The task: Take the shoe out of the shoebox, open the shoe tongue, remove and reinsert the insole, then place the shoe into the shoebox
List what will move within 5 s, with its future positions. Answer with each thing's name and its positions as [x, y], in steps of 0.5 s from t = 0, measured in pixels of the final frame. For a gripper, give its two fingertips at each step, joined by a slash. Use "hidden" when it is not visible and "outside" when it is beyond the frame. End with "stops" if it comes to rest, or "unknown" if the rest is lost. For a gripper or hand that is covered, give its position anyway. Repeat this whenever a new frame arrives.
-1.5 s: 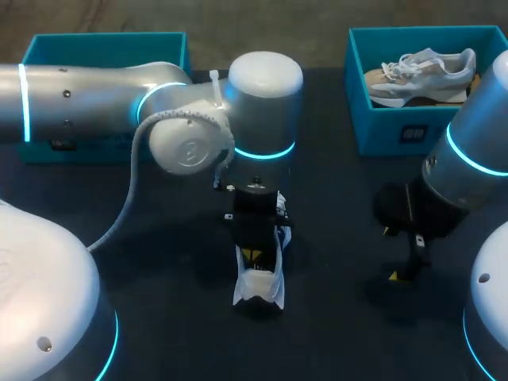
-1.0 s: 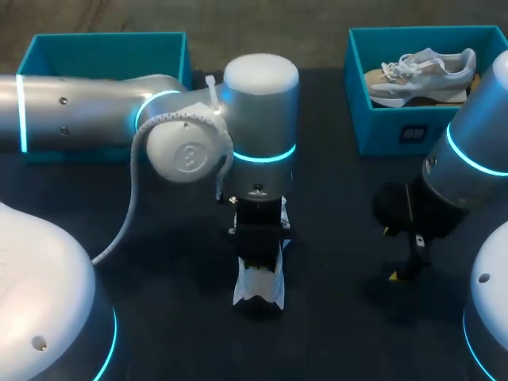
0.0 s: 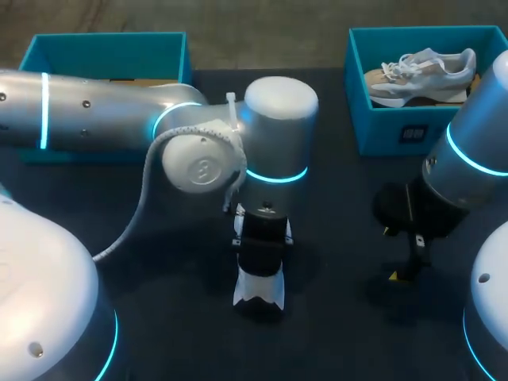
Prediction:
robot's left gripper: [256, 285]/[256, 285] [264, 266]/[263, 266] [256, 237]/[256, 237] [258, 240]/[255, 240] [268, 239]/[250, 238] [275, 235]/[233, 235] [276, 232]/[232, 232] [274, 234]/[229, 234] [270, 224]/[226, 225] [269, 205]/[226, 208] [254, 176]/[209, 182]

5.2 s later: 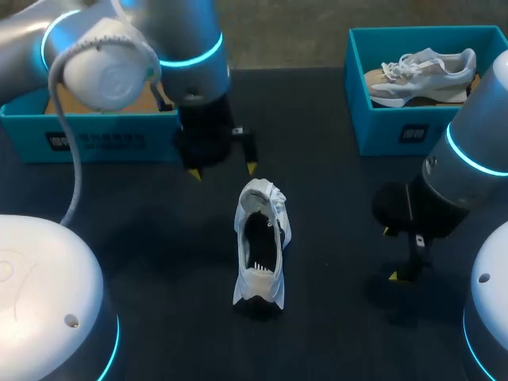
robot's left gripper: [247, 170]/[203, 175] [246, 162]/[202, 166] [248, 161]/[204, 163] [251, 159]/[223, 160] [258, 175]/[241, 175] [266, 187]/[253, 188] [260, 201]/[250, 202] [261, 210]/[249, 211] [262, 206]/[251, 207] [263, 223]/[255, 224] [265, 211]/[240, 213]

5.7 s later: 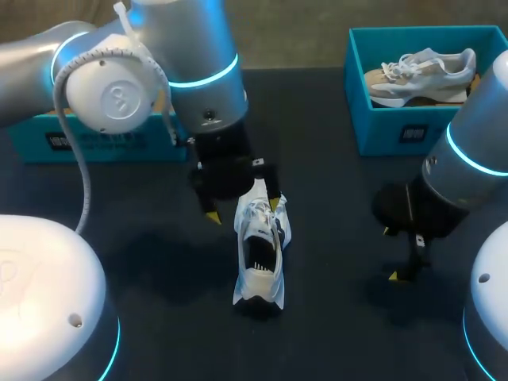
white sneaker with black logo: [261, 246] [261, 246] [261, 246] [261, 246] [261, 246] [261, 246] [261, 246] [263, 242] [267, 222] [259, 171] [232, 110]
robot's left gripper: [269, 209]/[222, 219] [254, 210]/[212, 235] [244, 209]/[217, 245] [251, 244]/[240, 287] [257, 261]/[250, 305] [262, 265]/[260, 308] [263, 271]/[262, 313] [263, 287]/[263, 308] [263, 284]/[264, 292] [257, 232]/[257, 240] [222, 163]/[221, 170]

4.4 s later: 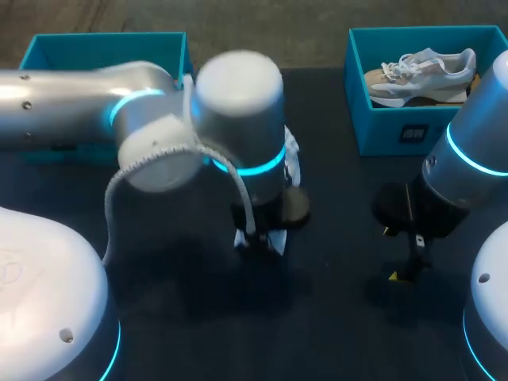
white sneaker with black logo: [266, 187] [239, 126] [209, 79] [176, 42] [153, 23] [120, 4] [99, 2] [93, 2] [65, 1] [71, 2] [78, 3]
robot's left gripper: [260, 249]/[260, 257] [234, 181]/[234, 188] [192, 109]/[192, 115] [156, 71]/[156, 77] [151, 64]/[151, 70] [106, 16]/[106, 21] outside/[82, 1] outside outside outside/[40, 3] [28, 1]/[20, 4]

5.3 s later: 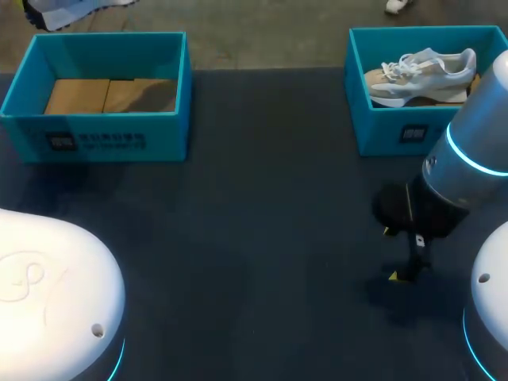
white sneaker with black logo: [83, 3] [90, 6] [88, 10] [94, 26] [95, 49] [94, 69] [94, 79] [95, 89] [98, 96] [101, 103] [103, 110]
robot's left gripper: [28, 3]/[20, 6] [18, 9]/[9, 10] [11, 11]/[2, 12] [22, 23]/[12, 23] [25, 45]/[17, 45] [27, 66]/[19, 66] [29, 79]/[20, 78] [29, 86]/[21, 85] [31, 94]/[23, 93] [39, 104]/[32, 104] [45, 112]/[37, 111]

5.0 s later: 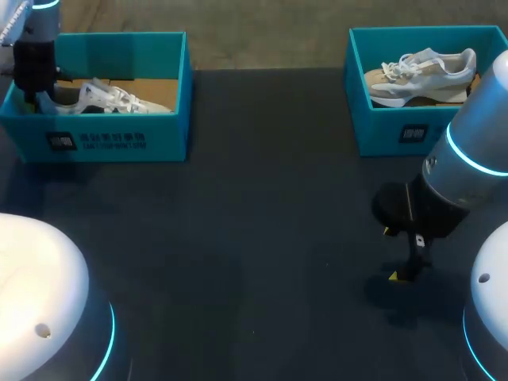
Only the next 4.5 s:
robot's left gripper: [45, 112]/[37, 111] [48, 119]/[40, 118] [51, 120]/[43, 120] [65, 115]/[35, 115] [67, 101]/[28, 102] [58, 77]/[17, 77] [34, 56]/outside [26, 51]/outside stops
robot's right gripper: [395, 278]/[390, 237] [395, 278]/[390, 237] [395, 278]/[390, 237] [395, 278]/[390, 237] [395, 278]/[390, 237] [395, 278]/[390, 237] [395, 278]/[390, 237] [395, 278]/[390, 237] [395, 278]/[390, 237] [401, 244]/[393, 205]

